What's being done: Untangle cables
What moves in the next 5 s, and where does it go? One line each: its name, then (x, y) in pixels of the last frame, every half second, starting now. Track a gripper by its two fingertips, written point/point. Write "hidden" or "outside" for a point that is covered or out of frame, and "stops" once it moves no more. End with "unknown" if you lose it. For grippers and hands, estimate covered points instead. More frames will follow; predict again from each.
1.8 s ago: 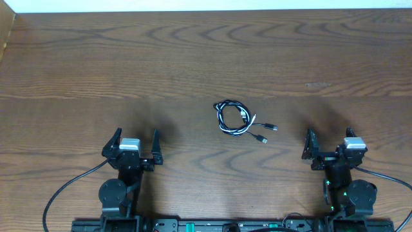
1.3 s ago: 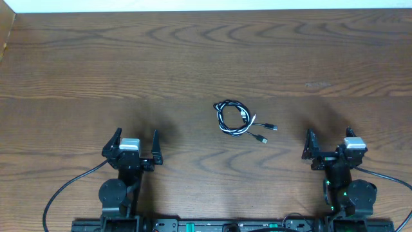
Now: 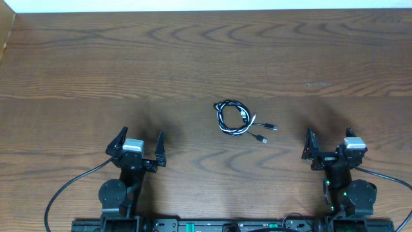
black cable: (239, 120) (239, 120) (239, 120) (239, 120) (239, 120) (239, 120) (242, 119) (252, 111) (263, 108) (266, 102) (267, 104)
white cable: (235, 119) (235, 119) (235, 119) (235, 119) (235, 119) (235, 119) (237, 118) (250, 110) (262, 107) (264, 101) (265, 103)
robot's left gripper: (127, 128)/(161, 133) (128, 128)/(162, 133) (127, 99)/(162, 107) (165, 83)/(194, 94) (197, 94)/(213, 96) (208, 109)/(221, 106) (217, 110)/(219, 110) (233, 97)/(234, 97) (252, 90)/(253, 90) (258, 87)/(258, 87) (256, 81)/(257, 80)
robot's right gripper: (310, 129)/(345, 129) (307, 131)/(342, 130) (310, 117)/(347, 115) (292, 100)/(323, 98) (285, 95)/(304, 95) (290, 97)/(309, 101) (291, 98)/(310, 103) (292, 98)/(309, 103) (289, 97)/(304, 103) (273, 103)/(285, 108) (273, 112)/(282, 117)

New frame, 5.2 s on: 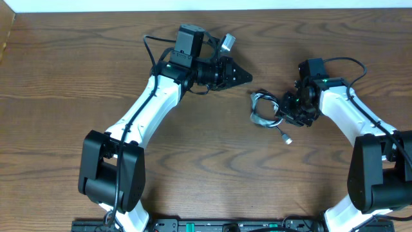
white cable: (265, 110) (263, 110) (260, 111) (260, 111) (259, 110) (257, 108) (257, 108) (257, 108) (257, 108) (260, 112) (263, 116)
robot's left gripper: (252, 78)/(252, 78) (247, 95)/(247, 95) (267, 110)/(268, 111) (277, 128)/(278, 129) (274, 130)/(276, 131) (272, 128)/(273, 129) (273, 105)/(275, 106) (267, 111)/(273, 116) (268, 114)/(272, 121) (266, 119)/(270, 126) (270, 123)/(274, 132)
robot's right gripper: (277, 115)/(285, 119) (276, 112)/(284, 116) (326, 95)/(337, 106) (327, 101)/(340, 112) (326, 102)/(340, 114) (319, 102)/(333, 112) (309, 99)/(324, 108) (309, 100)/(324, 109) stops

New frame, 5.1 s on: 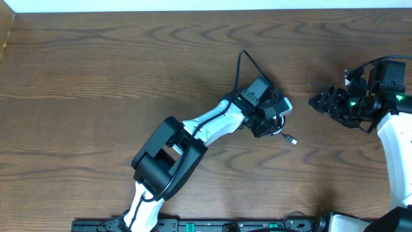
black cable: (271, 119) (270, 120) (270, 122) (262, 112) (262, 113) (269, 125) (273, 132) stops
white cable: (263, 117) (263, 119) (263, 121) (255, 112) (255, 118) (262, 131) (266, 137) stops
robot's left gripper: (270, 120)/(274, 130) (266, 118)/(270, 127) (263, 127)/(265, 133) (268, 129)/(268, 130) (258, 93)/(259, 94) (253, 94)/(254, 95) (239, 92)/(246, 95) stops
robot's right gripper: (310, 101)/(327, 111) (310, 103)/(327, 113) (311, 102)/(328, 112) (311, 101)/(328, 111) (304, 99)/(318, 105) (279, 98)/(292, 105) (282, 109)/(295, 115) (278, 121)/(291, 120) (271, 123)/(284, 118) stops

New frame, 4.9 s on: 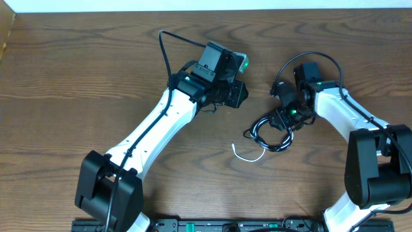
black cable: (273, 132) (269, 126) (264, 119) (258, 112) (259, 110) (259, 110) (259, 109) (262, 111) (259, 105) (255, 106) (241, 111)
white cable: (266, 137) (259, 130) (253, 122) (248, 112) (250, 110) (250, 110) (251, 110) (255, 111) (253, 110) (252, 113) (236, 122)
robot's left gripper: (239, 92)/(247, 95) (239, 93)/(246, 96) (238, 95)/(246, 98) (254, 118)/(259, 121) (256, 116)/(265, 127) (258, 119)/(266, 129) (260, 123)/(261, 124) (251, 111)/(252, 112) (245, 103)/(245, 103) (241, 100)/(242, 100) (230, 104)/(231, 104)
robot's right gripper: (271, 124)/(283, 118) (271, 125)/(282, 120) (273, 115)/(273, 115) (268, 104)/(268, 104) (266, 103)/(266, 103) (265, 105)/(265, 105) (273, 113)/(273, 113) (286, 118)/(286, 118) (286, 118)/(286, 118) (286, 118)/(286, 118) (273, 111)/(284, 115)

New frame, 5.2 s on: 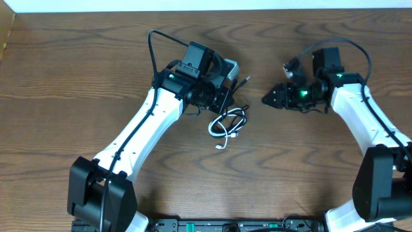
black cable: (233, 112) (238, 116) (244, 119) (243, 114) (240, 108) (239, 104) (239, 104) (244, 105) (246, 106) (237, 110) (232, 128)
white cable: (226, 126) (231, 125) (235, 125) (235, 118) (234, 111) (233, 106) (234, 107) (236, 109) (233, 110) (221, 114) (222, 126)
robot's left gripper: (231, 101)/(232, 101) (232, 93)/(233, 93) (252, 113)/(271, 121) (241, 97)/(262, 112) (197, 89)/(216, 96) (201, 110)/(218, 110) (208, 120)/(220, 118) (219, 110)/(220, 110) (226, 83)/(227, 83) (234, 79)/(235, 80) (224, 83)/(238, 88)
robot's right gripper: (263, 100)/(274, 102) (258, 97)/(272, 103) (293, 90)/(309, 103) (304, 91)/(320, 105) (304, 94)/(321, 108) (304, 97)/(322, 110) (304, 99)/(322, 112) (304, 100)/(322, 114) (292, 95)/(307, 105) (269, 87)/(280, 91) (262, 93)/(279, 100)

